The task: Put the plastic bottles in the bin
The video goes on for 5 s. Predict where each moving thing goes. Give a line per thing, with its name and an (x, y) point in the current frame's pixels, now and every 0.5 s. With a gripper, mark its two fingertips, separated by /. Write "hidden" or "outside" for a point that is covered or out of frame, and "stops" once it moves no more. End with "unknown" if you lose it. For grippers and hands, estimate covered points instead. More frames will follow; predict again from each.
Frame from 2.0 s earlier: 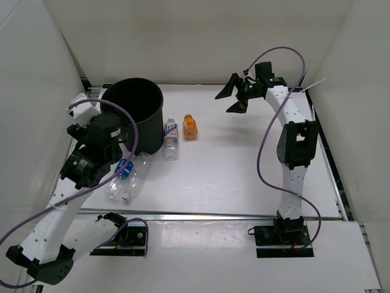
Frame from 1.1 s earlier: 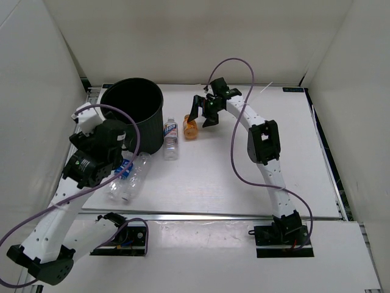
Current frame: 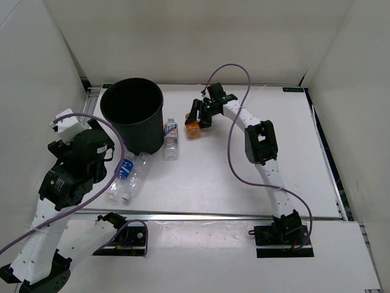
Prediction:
orange bottle: (193, 126) (198, 74) (166, 68) (151, 82) (141, 97) (130, 124) hidden hidden hidden hidden hidden
robot's left gripper: (74, 148)/(99, 133) (74, 149)/(98, 133) (82, 150)/(105, 136) (85, 151)/(108, 138) (87, 152)/(110, 140) (88, 154)/(111, 142) (89, 157)/(112, 145) (89, 159)/(113, 147) (88, 162)/(111, 150) stops
robot's right gripper: (186, 124)/(196, 128) (192, 78)/(201, 83) (151, 74)/(156, 80) (143, 78)/(148, 85) (140, 82)/(148, 92) (182, 72)/(194, 83) (182, 125)/(197, 133) (167, 130)/(182, 137) (168, 135)/(181, 142) (168, 134)/(181, 141) (165, 133)/(177, 140)

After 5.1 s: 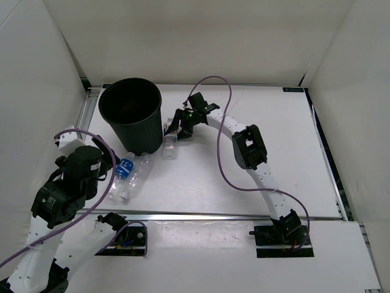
clear bottle with white, blue and orange label: (169, 139) (181, 140) (180, 97) (165, 59) (142, 75) hidden hidden hidden hidden hidden hidden
clear unlabelled bottle: (136, 176) (136, 176) (136, 176) (136, 176) (136, 176) (136, 176) (136, 176) (136, 176) (136, 178) (140, 180) (159, 179)
robot's left gripper: (89, 163)/(112, 150) (87, 164)/(110, 151) (88, 161)/(111, 148) (93, 157)/(116, 146) (94, 154)/(119, 145) (108, 153)/(133, 147) (132, 165)/(154, 168) (141, 161)/(160, 167) (136, 159)/(155, 164) (138, 167)/(156, 172) (161, 167)/(174, 172)
robot's right gripper: (167, 134)/(175, 140) (174, 136)/(182, 142) (186, 96)/(194, 102) (158, 56)/(165, 59) (136, 77)/(152, 76) (165, 55)/(187, 56) (222, 50)/(247, 51) (227, 63)/(250, 66) (234, 67)/(257, 70) (234, 71)/(258, 74) (239, 74)/(263, 77)

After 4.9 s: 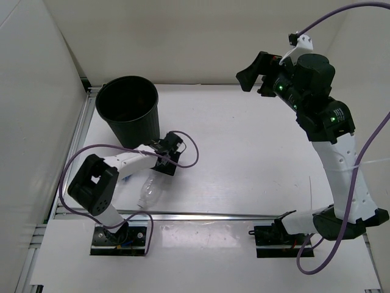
clear unlabelled bottle: (154, 184) (188, 156) hidden hidden (140, 106) stops
clear bottle with blue label: (120, 176) hidden (120, 176) (120, 176) (120, 176) (120, 176) (120, 176) (115, 172) hidden (111, 168) (112, 168)
robot's left gripper: (155, 168)/(169, 173) (196, 128)/(210, 136) (149, 27)/(171, 29) (131, 51)/(149, 51) (110, 82)/(138, 83) (131, 129)/(152, 139) (128, 163)/(146, 173) (119, 177)/(137, 186) (117, 156)/(136, 165) (112, 166)/(129, 176) (114, 162)/(130, 173)
robot's right gripper: (239, 74)/(263, 77) (255, 68)/(280, 75) (265, 72)/(291, 80) (267, 79)/(294, 86) (259, 88)/(285, 94) (255, 88)/(280, 94) (255, 90)/(280, 96) (255, 90)/(280, 96) (255, 91)/(280, 96) (257, 91)/(282, 97) (258, 94)/(283, 99)

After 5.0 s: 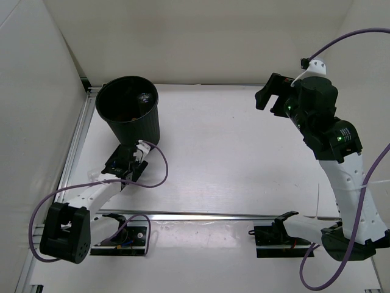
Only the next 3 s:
clear bottle with blue label: (112, 168) hidden hidden (168, 122) (137, 82) (131, 111) (131, 113)
robot's left gripper: (114, 162)/(130, 173) (125, 166)/(135, 172) (151, 158)/(158, 164) (183, 98)/(191, 106) (127, 55)/(141, 58) (103, 77)/(128, 74) (77, 124)/(100, 113)
robot's right gripper: (258, 94)/(283, 99) (257, 96)/(283, 101) (258, 98)/(284, 103) (257, 98)/(282, 103) (258, 96)/(283, 104) (261, 101)/(285, 109) (250, 103)/(273, 110)

